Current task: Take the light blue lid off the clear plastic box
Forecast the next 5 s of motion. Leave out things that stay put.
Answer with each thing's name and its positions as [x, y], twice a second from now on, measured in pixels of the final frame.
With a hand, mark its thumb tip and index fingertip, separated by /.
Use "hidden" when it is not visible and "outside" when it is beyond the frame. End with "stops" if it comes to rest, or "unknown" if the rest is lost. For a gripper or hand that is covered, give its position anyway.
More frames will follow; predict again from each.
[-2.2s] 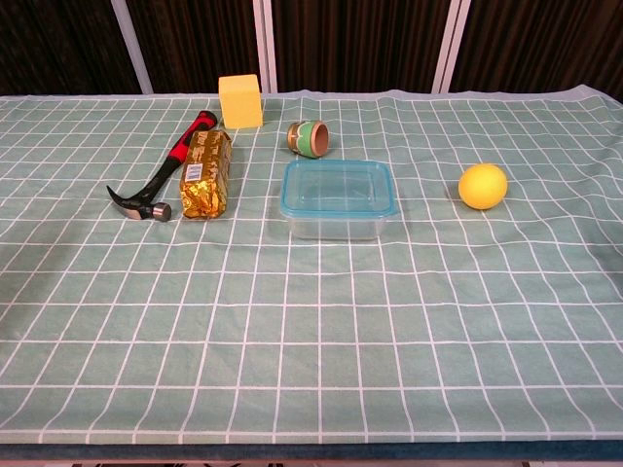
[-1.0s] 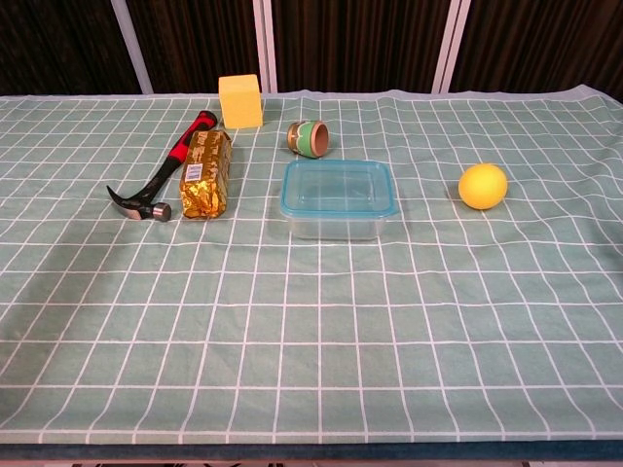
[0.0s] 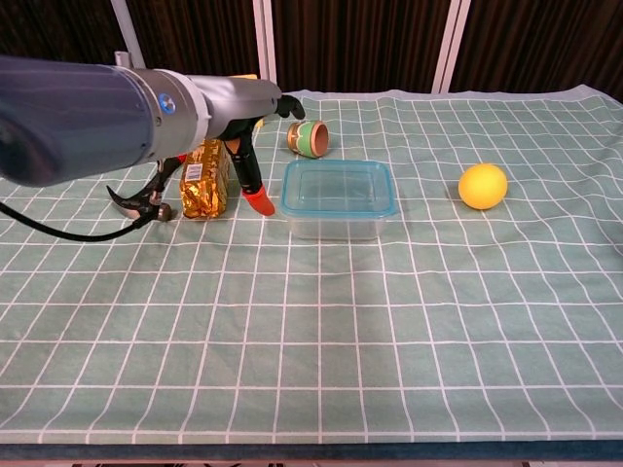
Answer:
light blue lid: [338, 189] [338, 189] [338, 189] [338, 189] [345, 192] [349, 209] [363, 225] [385, 234] stops
clear plastic box: [337, 201] [337, 201] [337, 201] [337, 201] [344, 205] [348, 222] [361, 237] [382, 247] stops
left robot hand: [272, 213]/[302, 117] [275, 210]/[302, 125] [299, 230]/[322, 150] [319, 234]/[337, 155] [331, 237]/[351, 161] [328, 252]/[364, 177] [336, 266]/[385, 192] [354, 275]/[407, 201] stops
right robot hand: outside outside outside outside outside outside outside [523, 300]/[495, 164] [435, 322]/[412, 195] [418, 305]/[400, 194] [415, 280]/[403, 185]

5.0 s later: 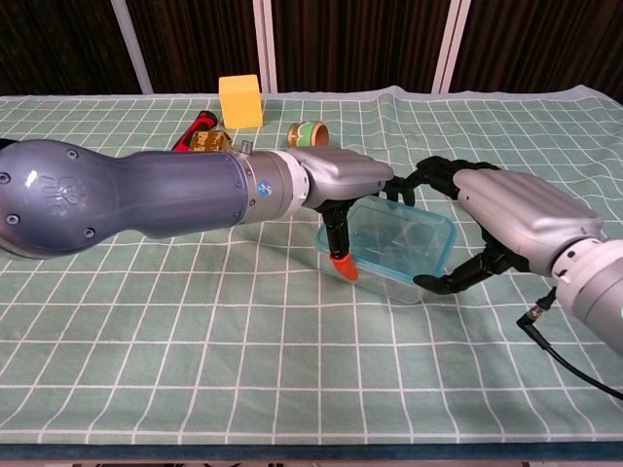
light blue lid: [386, 238] [381, 235] [378, 236] [372, 233] [370, 232] [370, 232] [371, 231] [372, 225] [372, 221] stops
clear plastic box: [384, 251] [379, 247] [376, 249] [371, 246] stops
left robot hand: [355, 278]/[411, 204] [351, 275]/[405, 202] [348, 276]/[403, 203] [343, 273]/[398, 200] [341, 272]/[395, 200] [341, 272]/[396, 200] stops
right robot hand: [415, 279]/[402, 185] [425, 293]/[415, 186] [410, 294]/[403, 186] [402, 286]/[401, 177] [405, 289]/[405, 182] [399, 282]/[402, 174] [398, 276]/[403, 166] [397, 261]/[406, 147] [394, 254]/[406, 139] [395, 241]/[411, 128] [394, 242]/[412, 131]

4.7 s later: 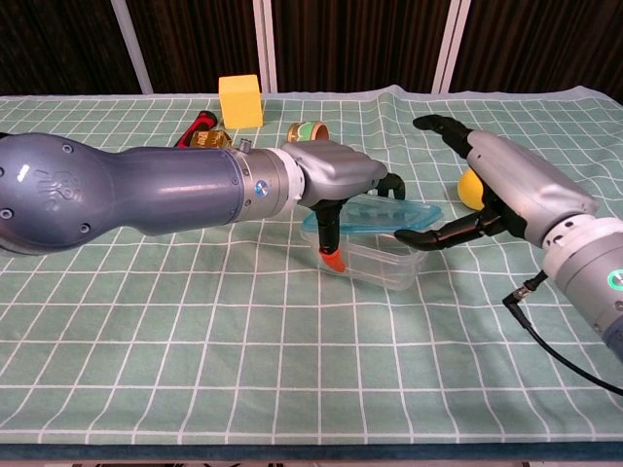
light blue lid: [373, 214] [371, 220] [367, 216] [370, 215] [374, 214] [378, 209] [391, 194] [399, 185] [404, 178] [411, 176] [427, 192]
clear plastic box: [370, 242] [370, 240] [367, 238] [369, 241] [374, 247] [377, 244] [386, 240] [388, 239] [382, 244] [347, 263] [286, 286]
left robot hand: [343, 270]/[401, 199] [345, 269]/[400, 197] [343, 269]/[401, 199] [345, 270]/[404, 201] [350, 275]/[410, 206] [352, 273]/[416, 200] [348, 261]/[418, 178] [340, 247]/[412, 160] [332, 235]/[405, 144] [314, 216]/[390, 126] [294, 194]/[365, 102]
right robot hand: [395, 234]/[414, 123] [393, 249]/[411, 138] [380, 239]/[397, 126] [395, 230]/[407, 122] [410, 224]/[422, 122] [416, 221]/[422, 150] [435, 203]/[437, 177] [444, 191]/[442, 184] [450, 180]/[443, 182] [455, 167]/[447, 173] [469, 166]/[462, 174]

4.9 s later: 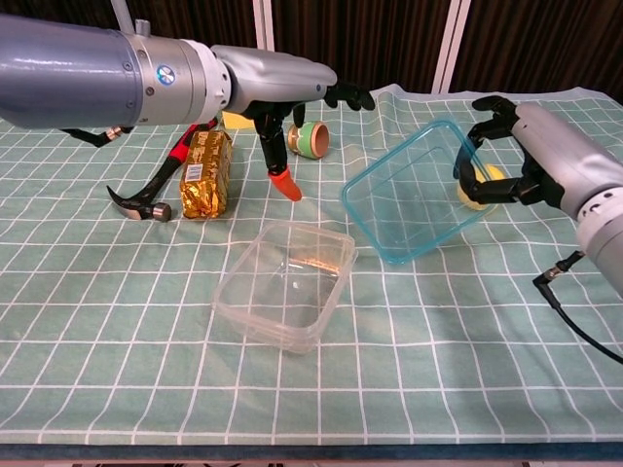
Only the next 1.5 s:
light blue lid: [421, 192] [450, 193] [470, 213] [479, 240]
left robot hand: [299, 199]/[372, 108] [276, 174]/[340, 80] [237, 151]/[293, 47] [125, 163]/[183, 42]
right robot hand: [463, 165]/[457, 174] [489, 167]/[484, 174] [542, 174]/[555, 124] outside

